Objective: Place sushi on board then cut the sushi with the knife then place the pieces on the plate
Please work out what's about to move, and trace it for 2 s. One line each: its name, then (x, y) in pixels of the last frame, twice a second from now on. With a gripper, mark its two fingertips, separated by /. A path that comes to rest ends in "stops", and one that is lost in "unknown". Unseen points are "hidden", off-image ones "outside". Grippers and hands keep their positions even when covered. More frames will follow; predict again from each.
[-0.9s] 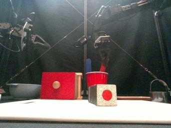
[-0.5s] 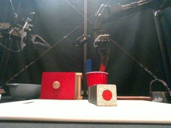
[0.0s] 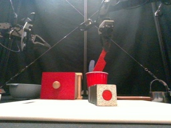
red plastic knife: (101, 62) (106, 55) (101, 53) (98, 47) (97, 42)
left gripper: (50, 47)/(50, 48) (52, 45)/(50, 46) (59, 41)/(58, 43) (66, 34)/(66, 40) (70, 27)/(71, 38)
right gripper: (107, 52)/(105, 51) (117, 44)/(114, 42) (117, 46)/(116, 45) (118, 45)/(118, 43) (118, 41)/(119, 40)

